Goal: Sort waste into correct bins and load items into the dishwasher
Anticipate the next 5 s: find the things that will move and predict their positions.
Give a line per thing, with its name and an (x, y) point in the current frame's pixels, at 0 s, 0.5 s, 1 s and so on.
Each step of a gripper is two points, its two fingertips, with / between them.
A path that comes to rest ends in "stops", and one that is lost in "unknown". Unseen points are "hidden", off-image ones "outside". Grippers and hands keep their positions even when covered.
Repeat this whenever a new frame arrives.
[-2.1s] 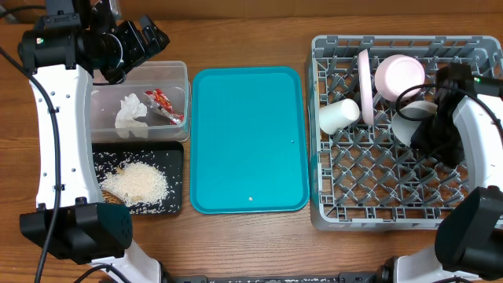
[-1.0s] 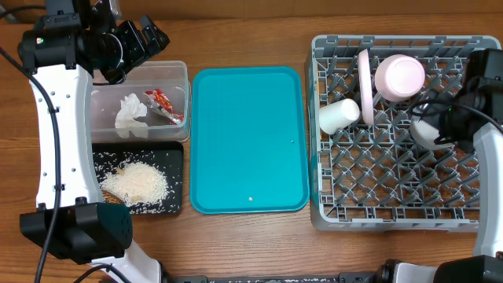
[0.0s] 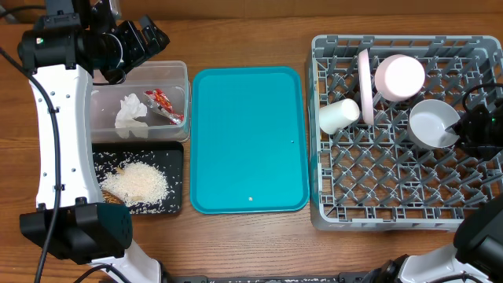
white bowl: (434, 123) (441, 129) (447, 135) (461, 146) (453, 158) (449, 170) (443, 167) (440, 167) (435, 168) (424, 174) (402, 187)
robot's right gripper: (448, 130)/(455, 141) (448, 141)/(449, 141) (459, 153)/(459, 154) (492, 167)/(492, 167) (483, 181)/(483, 181) (474, 188)/(474, 188) (447, 182)/(447, 183) (435, 186)/(439, 188) (425, 188)/(435, 193) (400, 178)/(413, 185) (366, 162)/(378, 168)

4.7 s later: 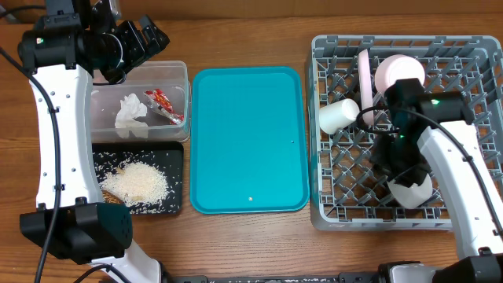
white bowl: (409, 186) (397, 189) stops
robot's right gripper: (382, 175)/(394, 182) (339, 142)/(359, 150) (320, 138)/(355, 149) (320, 138)/(355, 149) (324, 138)/(359, 149) (334, 120)/(372, 128) (383, 103)/(431, 97) (384, 158)/(431, 147) (363, 157)/(404, 147) (362, 156)/(401, 150) (353, 163)/(394, 156)

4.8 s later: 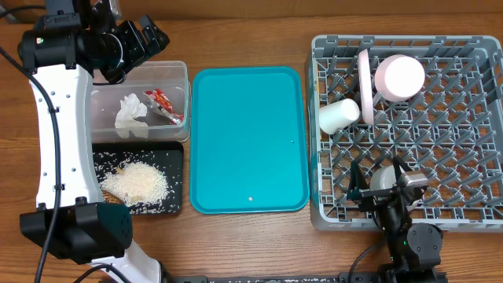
robot's left gripper: (137, 64)/(168, 40) (137, 64)/(168, 40) (137, 64)/(168, 40) (137, 64)/(168, 40) (140, 56)/(177, 36) (126, 62)/(174, 51) (130, 108)/(177, 100) (152, 177)/(192, 169) (158, 164)/(195, 163) (149, 156)/(186, 158) (139, 168)/(175, 162)

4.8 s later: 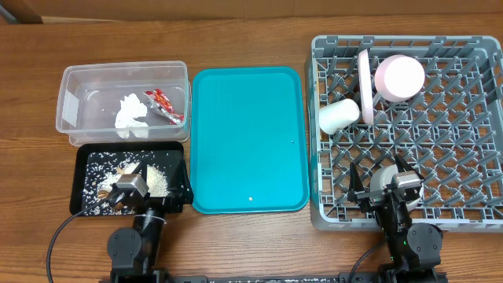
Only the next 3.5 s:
robot's left gripper: (145, 162)/(181, 161) (135, 167)/(177, 165) (133, 166)/(177, 166) (128, 168)/(171, 164) stops

